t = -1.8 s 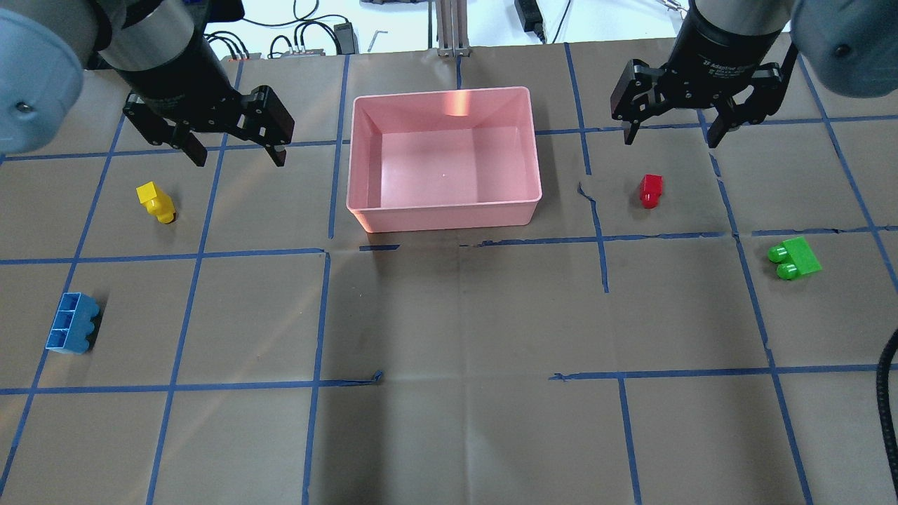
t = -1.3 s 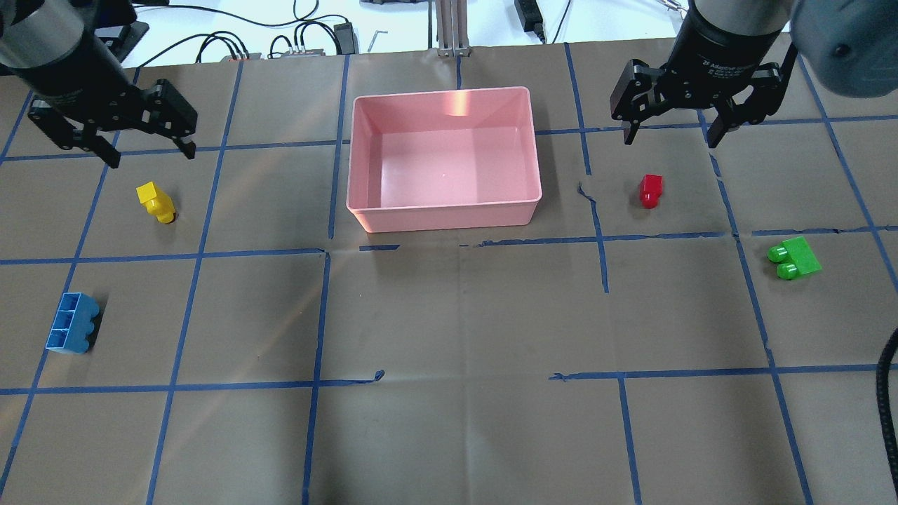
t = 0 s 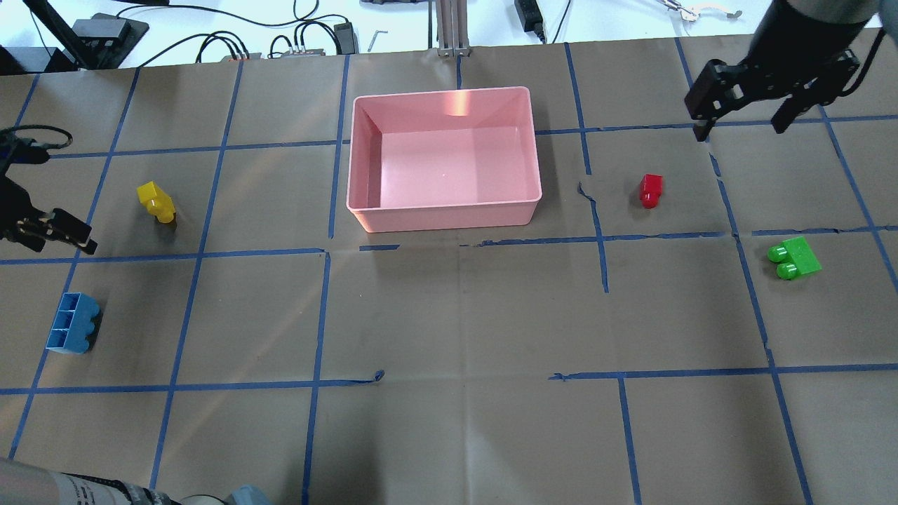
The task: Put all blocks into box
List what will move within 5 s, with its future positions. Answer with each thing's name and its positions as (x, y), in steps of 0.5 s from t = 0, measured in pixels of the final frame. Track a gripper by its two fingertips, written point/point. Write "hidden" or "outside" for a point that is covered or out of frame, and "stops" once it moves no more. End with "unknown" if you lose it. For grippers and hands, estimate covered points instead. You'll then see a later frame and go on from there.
blue block: (73, 323) (73, 323) (74, 323) (95, 283) (175, 191) (299, 149) (362, 137) (378, 154) (380, 161) stops
green block: (794, 258) (794, 258) (794, 258) (794, 258) (794, 258) (794, 258) (794, 258) (800, 254) (816, 224) (835, 181) (780, 132)
robot's left gripper: (51, 279)/(97, 279) (67, 321)/(110, 324) (66, 326)/(103, 329) (81, 285)/(97, 288) (163, 187)/(178, 193) (299, 132)/(315, 138) (370, 130)/(390, 135) (304, 132)/(351, 141) (178, 164)/(228, 161) (114, 191)/(162, 179) (123, 193)/(168, 181)
robot's right gripper: (744, 144)/(814, 135) (835, 184)/outside (833, 229)/(891, 220) (801, 247)/(850, 237) (782, 261)/(828, 254) (773, 271)/(819, 263) (775, 265)/(814, 258) (780, 262)/(811, 257) (801, 231)/(834, 224) (798, 172)/(836, 164) (684, 127)/(724, 124)

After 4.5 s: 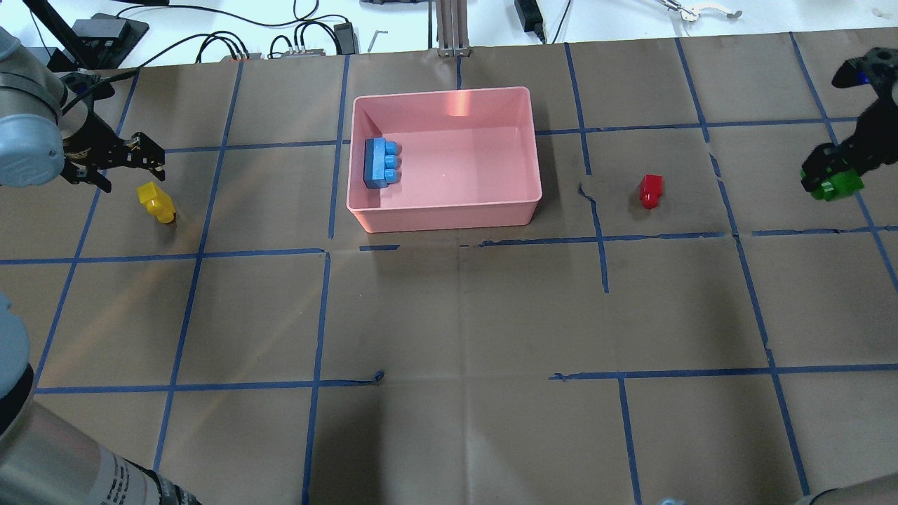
yellow block: (156, 202) (156, 202) (156, 202) (152, 202) (209, 146) (312, 129) (406, 165) (445, 198) stops
green block: (835, 181) (780, 132) (542, 135) (501, 149) (480, 187) stops
red block: (651, 191) (651, 191) (651, 191) (651, 191) (651, 191) (651, 191) (651, 191) (651, 191) (651, 191) (660, 182) (654, 147)
robot's left gripper: (114, 191)/(162, 179) (123, 193)/(168, 181) (135, 203)/(175, 193) (148, 190)/(165, 186) (204, 141)/(222, 141) (317, 120)/(336, 122) (411, 159)/(429, 164) (409, 151)/(447, 163) (364, 144)/(418, 159) (314, 148)/(374, 161) (292, 150)/(354, 161)
robot's right gripper: (798, 172)/(836, 164) (684, 127)/(724, 124) (527, 137)/(564, 141) (479, 160)/(513, 162) (478, 149)/(525, 152) (553, 110)/(608, 112) (648, 119)/(703, 121) (645, 165)/(695, 169) (638, 188)/(682, 192) (649, 188)/(666, 189) (653, 133)/(672, 134)

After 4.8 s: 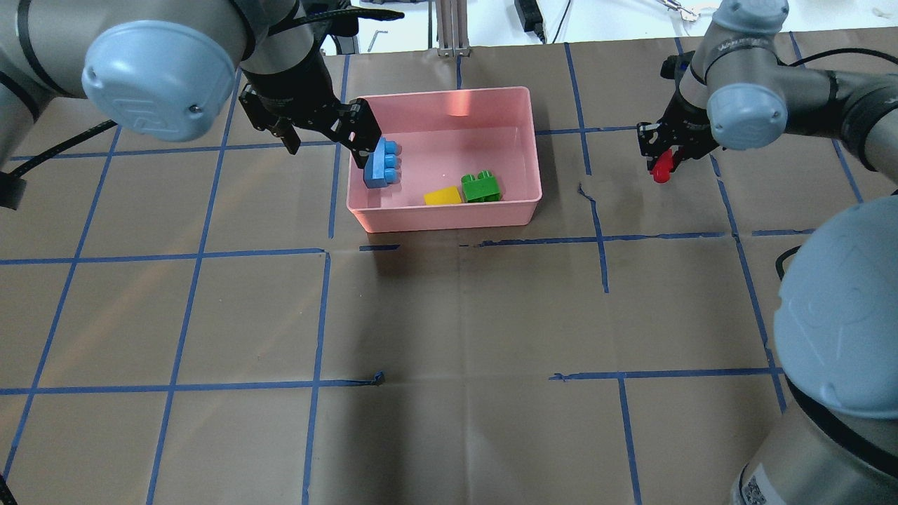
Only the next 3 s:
red block: (662, 166) (638, 109) (572, 137) (507, 166) (516, 182) (514, 189) (512, 189)
robot's right gripper: (654, 153)/(673, 154) (610, 113)/(631, 113) (516, 142)/(537, 144) (496, 170)/(516, 172) (484, 142)/(538, 148) (497, 130)/(557, 135) (570, 142)/(637, 140)

